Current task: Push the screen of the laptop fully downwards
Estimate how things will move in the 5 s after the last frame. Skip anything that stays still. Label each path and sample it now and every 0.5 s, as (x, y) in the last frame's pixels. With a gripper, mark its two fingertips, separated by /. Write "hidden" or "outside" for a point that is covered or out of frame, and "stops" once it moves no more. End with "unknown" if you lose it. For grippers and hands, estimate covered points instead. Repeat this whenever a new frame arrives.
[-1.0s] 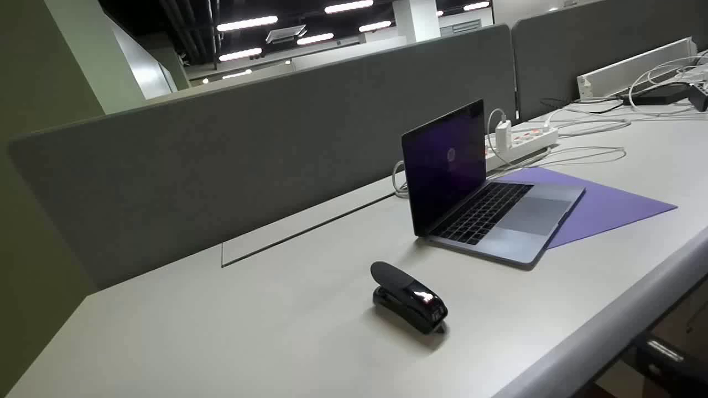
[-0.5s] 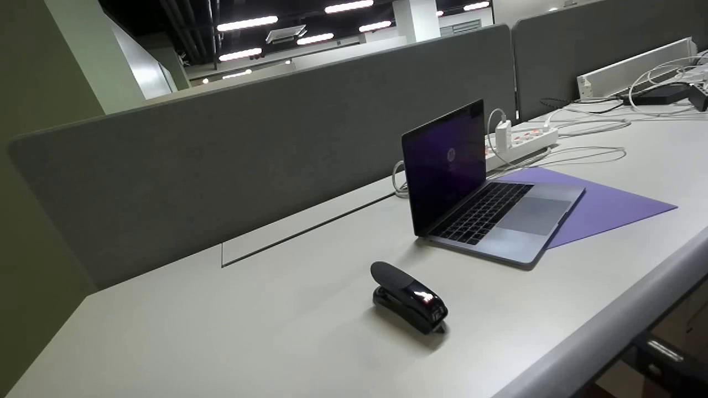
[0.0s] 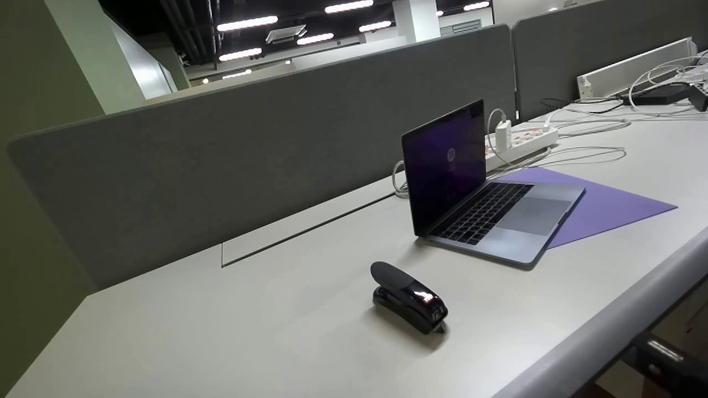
black robot gripper: outside outside (490, 7)/(521, 11) (488, 29)/(521, 19) (485, 41)/(515, 28) (465, 70)/(482, 62) (450, 89)/(457, 86) (450, 99)/(456, 97) (449, 109)/(455, 107) (448, 114)/(454, 111) (447, 116)/(452, 114)

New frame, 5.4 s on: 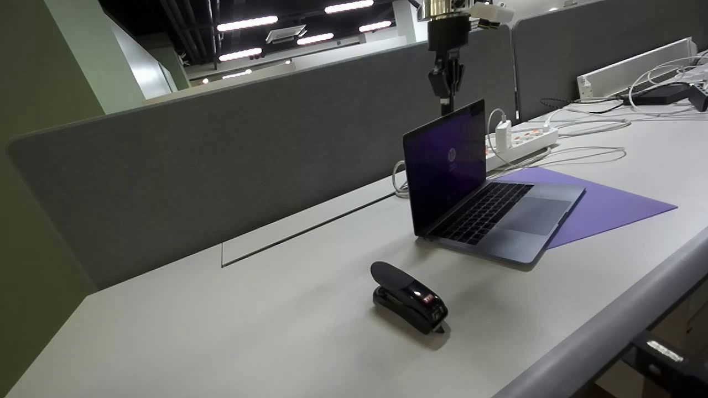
gray laptop with stickers: (483, 192) (486, 193) (493, 196) (502, 202) (504, 208) (504, 214) (504, 218) stops
black robot gripper: (446, 118)/(451, 116) (448, 125)/(454, 122) (465, 135)/(470, 133) (494, 153)/(499, 150) (520, 171)/(527, 169) (540, 189)/(546, 186) (552, 206)/(559, 203) (554, 211)/(561, 209) (546, 201)/(553, 198) (525, 165)/(532, 163) (514, 140)/(528, 136)

